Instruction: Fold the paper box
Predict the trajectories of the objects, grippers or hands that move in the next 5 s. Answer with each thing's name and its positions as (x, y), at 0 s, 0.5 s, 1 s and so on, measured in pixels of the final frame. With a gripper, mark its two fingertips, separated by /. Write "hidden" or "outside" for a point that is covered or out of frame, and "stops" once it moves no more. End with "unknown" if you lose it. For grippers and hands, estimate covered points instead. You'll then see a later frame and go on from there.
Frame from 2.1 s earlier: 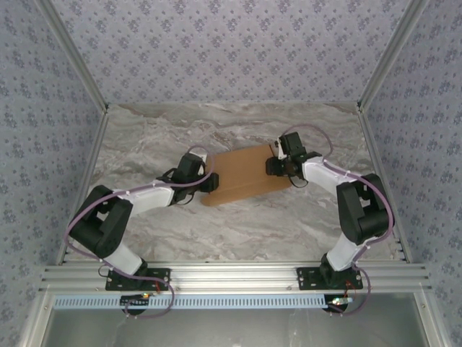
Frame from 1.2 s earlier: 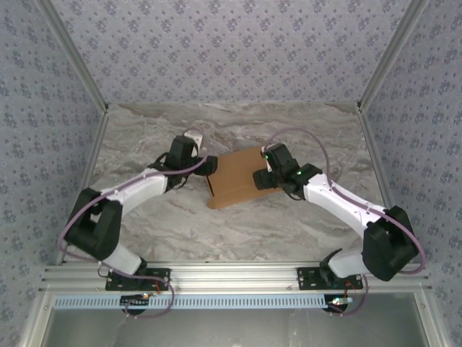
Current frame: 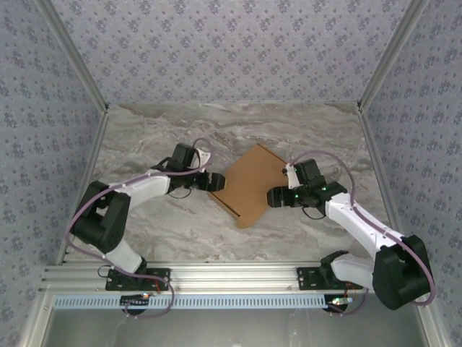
brown cardboard box: (250, 184) (250, 184) (247, 183) (239, 181) (233, 179) (233, 176) (236, 172) (240, 168) (242, 168) (239, 166) (238, 165)
robot's left gripper: (212, 181)/(225, 183) (218, 164)/(231, 165) (221, 168)/(232, 169) (203, 173)/(215, 172) (206, 172)/(215, 170) (212, 170)/(218, 168) (217, 168)/(221, 167) (224, 174)/(228, 173) (224, 174)/(229, 173) (224, 174)/(230, 171) (201, 166)/(213, 164)
robot's right gripper: (269, 199)/(287, 197) (271, 192)/(283, 196) (269, 192)/(274, 194) (258, 183)/(264, 186) (255, 182)/(258, 184) (255, 174)/(256, 175) (256, 169)/(257, 170) (250, 159)/(251, 159) (247, 158)/(249, 159) (240, 153)/(242, 153) (235, 151)/(236, 151)

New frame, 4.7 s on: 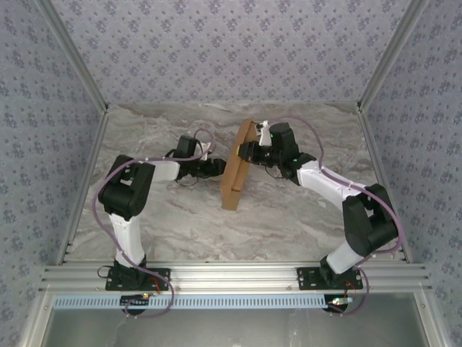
brown cardboard box: (238, 165) (238, 165) (238, 165) (238, 165) (238, 165) (238, 163) (235, 160) (232, 163) (240, 170) (240, 175) (240, 176)
robot's left gripper: (220, 172)/(228, 170) (200, 167)/(217, 167) (212, 179)/(235, 186) (219, 178)/(241, 186) (223, 178)/(238, 185) (220, 175)/(231, 180) (214, 174)/(223, 179) (205, 173)/(212, 181) (207, 174)/(210, 184) stops
robot's right gripper: (237, 151)/(239, 152) (235, 151)/(236, 151) (234, 151)/(236, 151) (234, 151)/(236, 151) (234, 150)/(237, 150) (241, 151)/(249, 153) (260, 145)/(273, 144) (275, 139)/(288, 135) (274, 145)/(286, 137) (280, 150)/(290, 143) (281, 152)/(283, 150)

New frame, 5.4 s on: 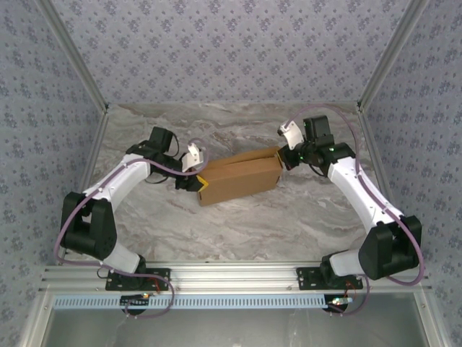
robot's left gripper: (206, 174)/(207, 184) (207, 172)/(209, 182) (208, 172)/(209, 182) (208, 172)/(210, 182) (208, 170)/(210, 182) (205, 164)/(210, 179) (198, 159)/(207, 174) (188, 165)/(196, 169) (193, 167)/(193, 167) (194, 166)/(194, 166) (197, 164)/(197, 164)

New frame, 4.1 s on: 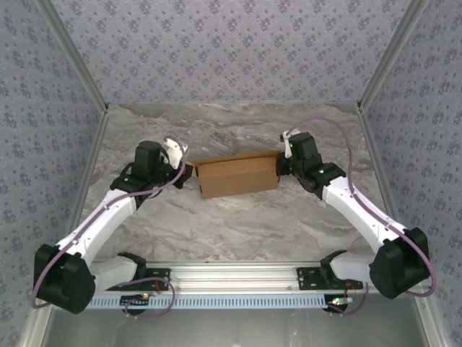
robot's left gripper: (193, 167)/(193, 167) (194, 166)/(194, 166) (198, 164)/(198, 164) (198, 164)/(198, 164) (198, 169)/(203, 169) (190, 174)/(205, 176) (184, 158)/(199, 157) (189, 162)/(202, 160) (190, 164)/(203, 162) stops
robot's right gripper: (281, 157)/(281, 157) (281, 157)/(281, 157) (282, 157)/(282, 157) (282, 157)/(283, 157) (283, 162)/(283, 162) (283, 162)/(283, 162) (283, 162)/(283, 162) (283, 162)/(283, 162) (282, 162)/(284, 162) (280, 165)/(288, 164) (276, 162)/(292, 159)

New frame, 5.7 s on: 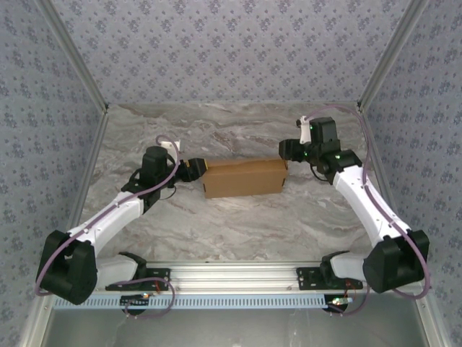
robot's left gripper: (193, 164)/(205, 163) (194, 165)/(206, 163) (195, 166)/(207, 164) (195, 170)/(206, 169) (196, 171)/(208, 169) (197, 169)/(208, 168) (200, 168)/(209, 167) (201, 169)/(209, 168) (200, 169)/(209, 168) (203, 169)/(213, 168) (206, 165)/(215, 163)
robot's right gripper: (282, 147)/(299, 146) (282, 155)/(294, 156) (282, 157)/(293, 159) (282, 160)/(291, 161) stops

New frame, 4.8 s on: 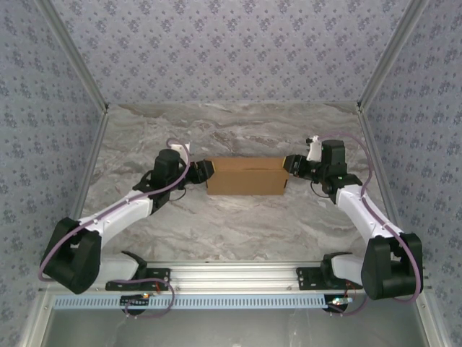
brown cardboard box: (246, 176) (248, 163) (247, 154) (245, 156) (243, 159) (243, 161) (243, 162) (240, 165) stops
robot's left gripper: (205, 167)/(214, 166) (207, 157)/(217, 156) (206, 146)/(216, 144) (205, 148)/(215, 146) (204, 152)/(214, 150) (203, 156)/(214, 155) (202, 159)/(213, 157) (202, 184)/(213, 182) (202, 190)/(214, 188) (200, 184)/(215, 181) (199, 173)/(214, 170)
robot's right gripper: (283, 162)/(287, 163) (284, 152)/(288, 153) (281, 139)/(285, 140) (280, 145)/(284, 146) (279, 150)/(283, 150) (278, 154)/(283, 154) (278, 157)/(283, 157) (274, 174)/(279, 174) (273, 182)/(279, 182) (270, 179)/(282, 179) (270, 170)/(284, 172)

